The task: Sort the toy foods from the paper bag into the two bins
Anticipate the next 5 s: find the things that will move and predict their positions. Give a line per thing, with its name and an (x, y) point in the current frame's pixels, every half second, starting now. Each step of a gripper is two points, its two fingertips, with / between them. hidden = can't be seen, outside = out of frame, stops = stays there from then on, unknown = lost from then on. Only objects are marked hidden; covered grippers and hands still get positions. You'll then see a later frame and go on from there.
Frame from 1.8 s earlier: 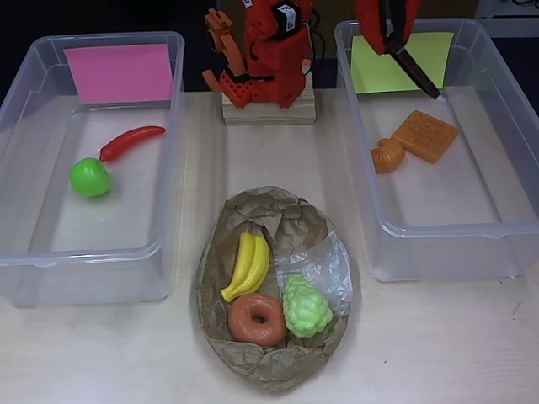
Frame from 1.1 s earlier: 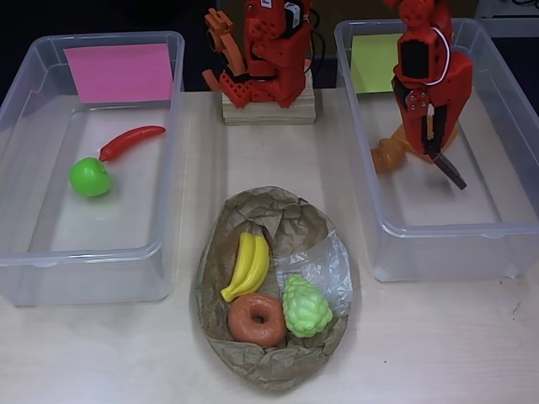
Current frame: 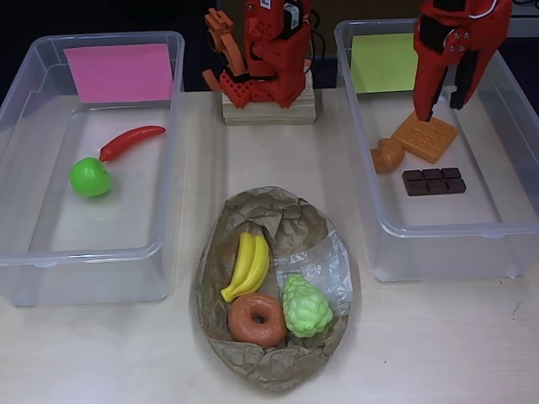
yellow banana bunch: (248, 268) (248, 268) (248, 268) (248, 268) (253, 270) (265, 248) (257, 192) (172, 125) (93, 150) (130, 183) (140, 194)
light green grape bunch: (305, 307) (305, 307) (305, 307) (305, 307) (303, 306) (304, 295) (302, 288) stops
gripper: (455, 111)/(432, 119) (321, 163)/(295, 168) (278, 233)/(244, 239) (286, 261)/(243, 267) (280, 269)/(242, 273) (280, 255)/(267, 257) (287, 191)/(273, 194) (193, 124)/(176, 123) (116, 151)/(102, 149) (159, 184)/(139, 185) (167, 182)/(128, 185)

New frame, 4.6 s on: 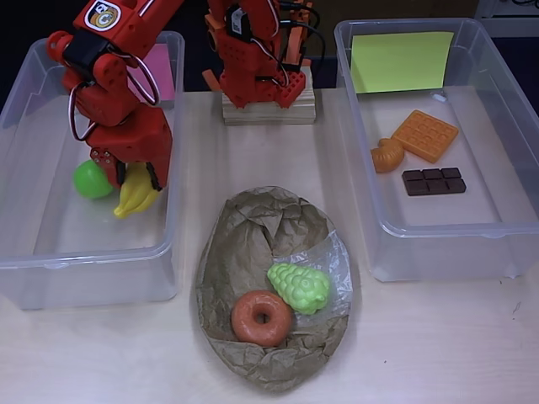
yellow banana bunch: (137, 190) (140, 194) (143, 199) (146, 203) (146, 203) (146, 203) (140, 203) (135, 203) stops
gripper: (161, 185)/(136, 187) (166, 183)/(127, 186) (115, 171)/(75, 172) (204, 145)/(204, 145) (252, 178)/(252, 178) (225, 193)/(225, 193) (206, 202)/(206, 202) (200, 203)/(200, 203) (258, 207)/(249, 210) (318, 248)/(290, 265) (324, 275)/(290, 297)

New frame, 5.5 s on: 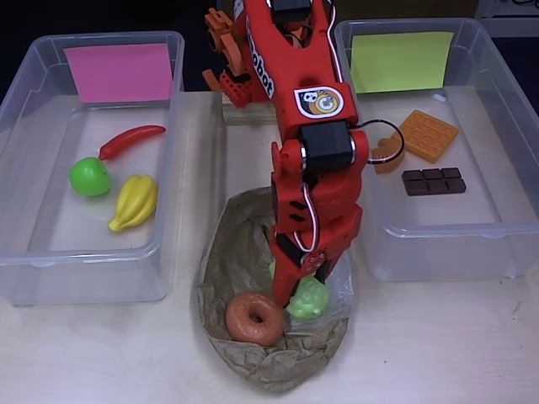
light green grape bunch: (301, 291) (290, 239) (253, 123) (150, 92) (114, 106) (121, 132) (125, 147) stops
gripper: (317, 283)/(295, 297) (301, 229)/(280, 240) (266, 114)/(242, 118) (150, 84)/(128, 78) (127, 114)/(112, 110) (136, 130)/(111, 124) (136, 128)/(98, 120) (101, 94)/(49, 79) (253, 215)/(219, 229) (282, 286)/(242, 315) (288, 298)/(242, 334)

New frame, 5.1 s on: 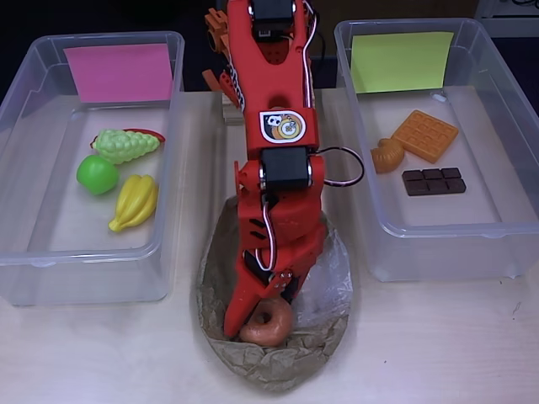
brown donut: (264, 319) (270, 310) (284, 208) (331, 128) (378, 49) (380, 65) (382, 84) (388, 108) stops
gripper: (286, 300)/(240, 334) (286, 291)/(250, 319) (306, 198)/(261, 218) (384, 89)/(340, 102) (396, 54)/(359, 59) (397, 73)/(362, 80) (404, 80)/(359, 90) (418, 76)/(366, 87) (441, 55)/(407, 62) (346, 94)/(346, 94) (246, 156)/(246, 156)

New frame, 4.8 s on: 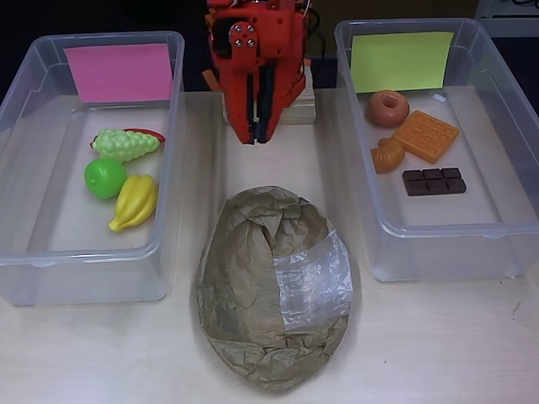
gripper: (262, 143)/(262, 143) (248, 160)/(248, 160) (260, 176)/(257, 176) (263, 165)/(263, 165) stops

